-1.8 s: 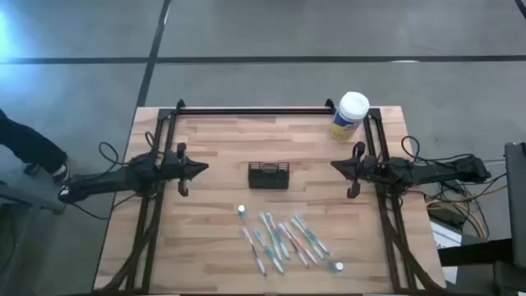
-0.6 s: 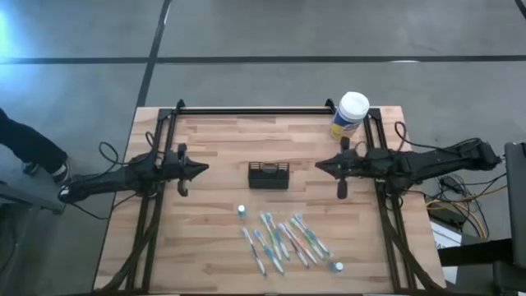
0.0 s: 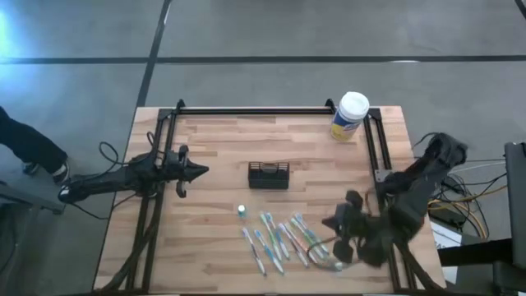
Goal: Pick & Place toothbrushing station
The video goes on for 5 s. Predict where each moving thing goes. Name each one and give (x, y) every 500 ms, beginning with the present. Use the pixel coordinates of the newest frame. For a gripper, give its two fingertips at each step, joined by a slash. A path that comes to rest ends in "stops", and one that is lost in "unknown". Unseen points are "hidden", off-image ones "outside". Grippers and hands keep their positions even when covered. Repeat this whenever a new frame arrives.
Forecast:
small teal toothpaste tube with white cap: (336, 267) hidden hidden hidden hidden hidden hidden (318, 261) (301, 259) hidden hidden
robot's right gripper: (323, 224)/(323, 224) (333, 255)/(336, 250) (329, 268)/(340, 262) (334, 272)/(345, 267) (333, 272)/(344, 266) (335, 271)/(342, 267) (336, 269)/(340, 267) (324, 264)/(326, 261) (311, 248)/(311, 248) (294, 259)/(296, 253) (293, 267)/(293, 255)

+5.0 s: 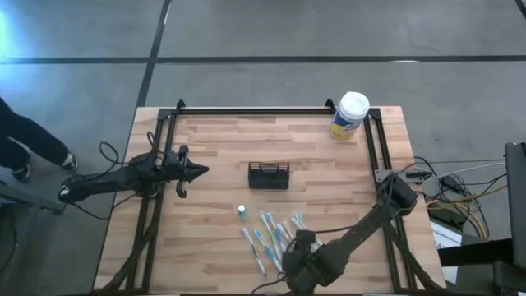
small teal toothpaste tube with white cap: hidden hidden hidden hidden hidden (283, 243) (283, 233) (275, 218) (268, 206) (265, 206) (261, 206)
robot's left gripper: (208, 170)/(208, 170) (208, 170)/(208, 170) (209, 171)/(209, 171) (209, 171)/(209, 171) (209, 171)/(209, 171) (209, 182)/(209, 182) (209, 186)/(209, 187) (230, 184)/(223, 199) (252, 186)/(244, 205) (264, 192)/(254, 211) (267, 194)/(255, 213)
robot's right gripper: (293, 267)/(293, 255) (294, 264)/(295, 252) (293, 261)/(293, 251) (293, 261)/(294, 256) (282, 256)/(282, 251) (279, 246)/(280, 240) (280, 235)/(278, 229) (273, 221)/(270, 215) (265, 207)/(263, 201) (263, 211)/(260, 206) (260, 209)/(257, 203)

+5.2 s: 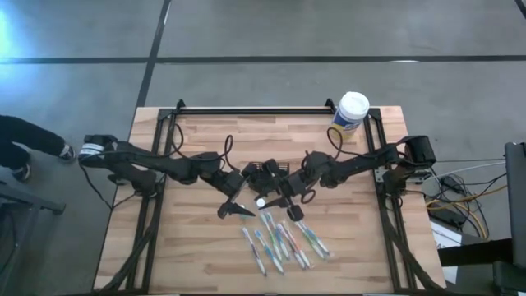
small teal toothpaste tube with white cap: (261, 204) (260, 202) (260, 202) (257, 197) (261, 186) stops
robot's left gripper: (267, 194)/(256, 213) (265, 197)/(258, 209) (263, 201)/(260, 206) (264, 198)/(262, 203) (268, 187)/(266, 192) (268, 185)/(266, 191) stops
robot's right gripper: (259, 207)/(257, 201) (258, 205)/(256, 199) (258, 205)/(256, 199) (257, 197)/(251, 181) (258, 180)/(261, 165) (272, 183)/(277, 169) (267, 189)/(271, 174) (267, 185)/(271, 172) (265, 185)/(268, 174) (265, 183)/(266, 178) (263, 183)/(264, 178)

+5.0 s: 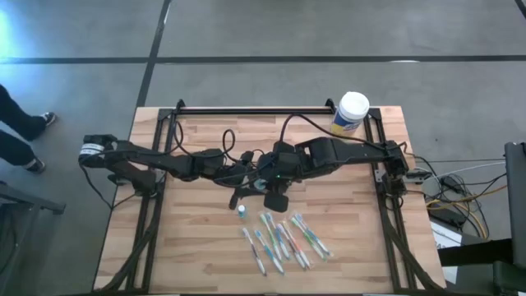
robot's left gripper: (268, 181)/(266, 192) (253, 174)/(249, 191) (219, 160)/(219, 173) (210, 172)/(210, 173) (209, 171)/(209, 172) (209, 172)/(209, 172) stops
robot's right gripper: (263, 183)/(264, 178) (265, 184)/(266, 179) (266, 185)/(266, 180) (266, 186)/(266, 181) (266, 188)/(266, 182) (269, 169)/(269, 164) (266, 171)/(265, 166) (265, 177)/(264, 173) (265, 179)/(264, 175) stops

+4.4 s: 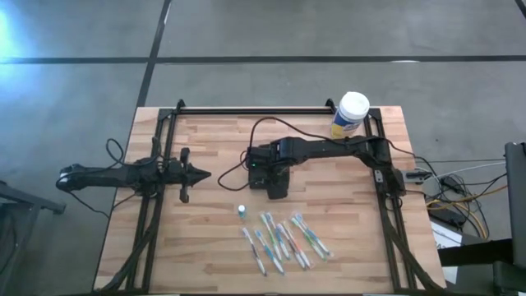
robot's right gripper: (265, 181)/(264, 177) (264, 183)/(263, 179) (264, 180)/(263, 176) (265, 183)/(264, 179) (265, 183)/(264, 177) (264, 182)/(262, 175) (265, 182)/(263, 174) (265, 181)/(263, 173) (264, 177)/(262, 169) (248, 183)/(245, 174) (287, 177)/(285, 171)

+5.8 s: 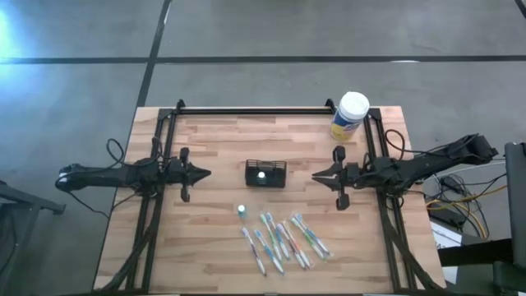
robot's right gripper: (312, 178)/(312, 176) (311, 181)/(311, 179) (299, 186)/(299, 185) (289, 191)/(288, 189) (287, 191)/(287, 190) (287, 191)/(287, 190) (287, 191)/(287, 190) (286, 191)/(286, 189) (268, 191)/(268, 189) (246, 211)/(245, 210) (243, 217)/(239, 211)

